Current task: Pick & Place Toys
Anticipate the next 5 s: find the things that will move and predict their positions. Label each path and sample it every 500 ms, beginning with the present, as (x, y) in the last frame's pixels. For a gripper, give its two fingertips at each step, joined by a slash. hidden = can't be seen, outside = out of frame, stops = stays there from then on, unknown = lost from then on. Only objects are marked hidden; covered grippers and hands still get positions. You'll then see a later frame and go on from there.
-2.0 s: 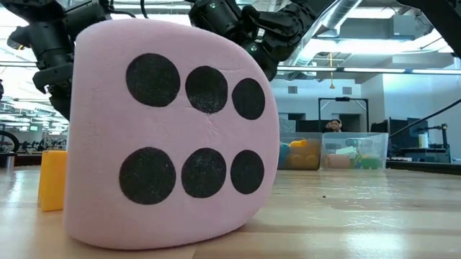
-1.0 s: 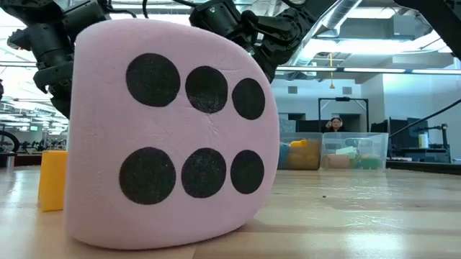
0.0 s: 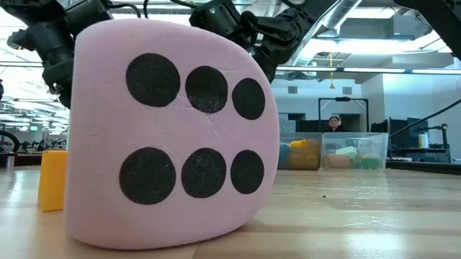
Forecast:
robot's left gripper: (114, 138)/(114, 138) (118, 135)/(118, 135) (127, 129)/(127, 129) (132, 126)/(132, 126) (135, 124)/(135, 124) (145, 134)/(145, 134) (138, 127)/(138, 127) (135, 129)/(135, 129) (118, 127)/(118, 127) (77, 151)/(77, 151) (83, 156)/(83, 156)
robot's right gripper: (132, 121)/(153, 131) (127, 114)/(149, 125) (125, 112)/(146, 124) (121, 108)/(141, 119) (122, 110)/(143, 120) (121, 109)/(142, 121) (119, 105)/(141, 119) (130, 122)/(151, 132) (129, 119)/(150, 130) (123, 111)/(145, 123) (123, 110)/(144, 123)

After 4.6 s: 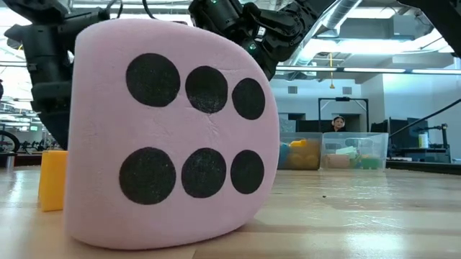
robot's left gripper: (75, 155)/(75, 155) (83, 155)/(83, 155) (92, 153)/(92, 153) (91, 153)/(91, 153) (77, 151)/(77, 151) (92, 142)/(92, 142) (98, 142)/(98, 142) (102, 142)/(102, 142) (107, 139)/(107, 139) (112, 125)/(112, 125) (136, 56)/(136, 56)
robot's right gripper: (123, 111)/(145, 123) (123, 110)/(144, 123) (122, 110)/(145, 123) (122, 110)/(145, 123) (122, 110)/(145, 123) (122, 109)/(145, 123) (131, 123)/(151, 132) (125, 114)/(146, 126) (125, 112)/(147, 127) (132, 120)/(151, 131) (139, 118)/(158, 128)

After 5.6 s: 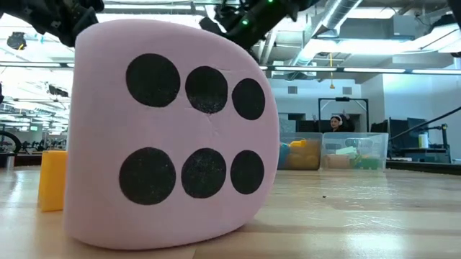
pink foam die: (170, 134) (170, 134) (170, 134) (170, 134) (170, 134) (170, 134) (157, 132) (104, 127) stops
robot's left gripper: (130, 52)/(130, 52) (130, 53)/(130, 53) (130, 53)/(130, 53) (129, 54)/(129, 54) (129, 54)/(129, 54) (128, 64)/(128, 64) (135, 82)/(135, 82) (156, 44)/(156, 44) outside outside outside
robot's right gripper: (194, 68)/(213, 75) (189, 74)/(205, 84) (177, 95)/(196, 102) (172, 88)/(189, 98) (171, 75)/(187, 86) (171, 49)/(192, 57) (235, 51)/(258, 53) (154, 10)/(177, 72) outside outside outside

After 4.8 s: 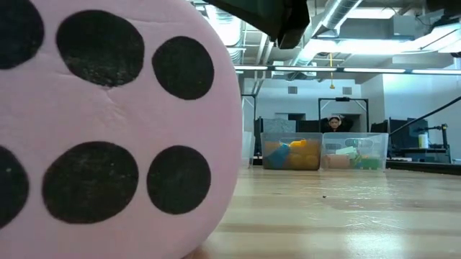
pink foam die: (101, 127) (101, 127) (101, 127) (155, 137) (205, 144) (224, 146) stops
yellow plastic tray: hidden hidden hidden (81, 174) (75, 172) (71, 171) stops
robot's left gripper: outside outside outside (91, 71)/(91, 71) (166, 171)/(166, 171) (183, 92)/(183, 92) (256, 111)/(256, 111) (229, 146)/(229, 146) (196, 78)/(196, 78) (166, 131)/(166, 131) (192, 141)/(192, 141)
robot's right gripper: outside outside/(200, 4) outside/(223, 6) outside/(225, 10) outside/(225, 14) outside/(248, 1) outside/(297, 44) (300, 74)/(305, 98) (265, 111)/(283, 120) (259, 116)/(279, 126) (259, 116)/(278, 126)

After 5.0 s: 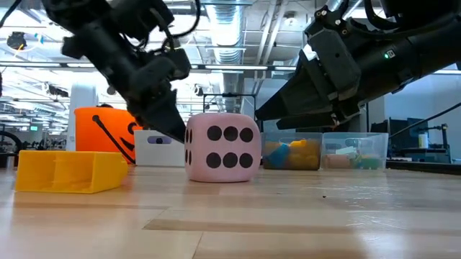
pink foam die: (223, 147) (223, 147) (223, 147) (230, 147) (231, 147) (226, 147) (226, 146) (229, 144) (224, 134) (211, 89) (217, 83)
robot's left gripper: (192, 141)/(192, 141) (141, 173)/(141, 173) (166, 151)/(166, 151) (205, 128)/(205, 128) (192, 139)/(192, 139) (192, 140)/(192, 140) (195, 136)/(195, 136) (202, 129)/(202, 129) (201, 129)/(201, 129) (180, 75)/(180, 75) (166, 41)/(166, 41)
robot's right gripper: (259, 116)/(278, 126) (259, 117)/(279, 128) (259, 117)/(279, 128) (259, 117)/(279, 128) (263, 130)/(283, 137) (245, 128)/(261, 137) (239, 124)/(252, 136) (236, 124)/(254, 141) (236, 125)/(250, 138) (215, 69)/(233, 86) (222, 66)/(238, 77)

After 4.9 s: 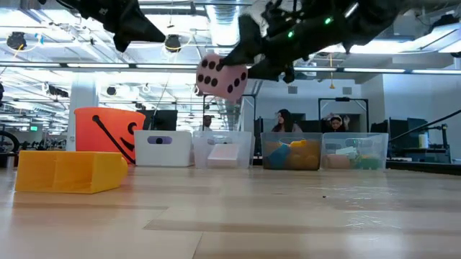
pink foam die: (222, 77) (198, 109) (193, 108) (188, 108) (184, 108) hidden hidden hidden hidden hidden hidden
robot's left gripper: (167, 41)/(167, 41) (167, 44)/(167, 44) (165, 48)/(165, 48) (163, 51)/(163, 51) (163, 51)/(163, 51) (163, 51)/(163, 51) (163, 51)/(163, 51) (161, 53)/(161, 53) (151, 40)/(150, 35) (133, 60)/(88, 11) (146, 102)/(110, 73)
robot's right gripper: (225, 64)/(242, 75) (198, 94)/(212, 100) (170, 106)/(184, 111) (176, 93)/(191, 97) (182, 98)/(198, 100) (179, 99)/(200, 99) (172, 99)/(193, 102) (176, 79)/(196, 71) outside/(199, 6) outside/(203, 11) outside/(201, 21)

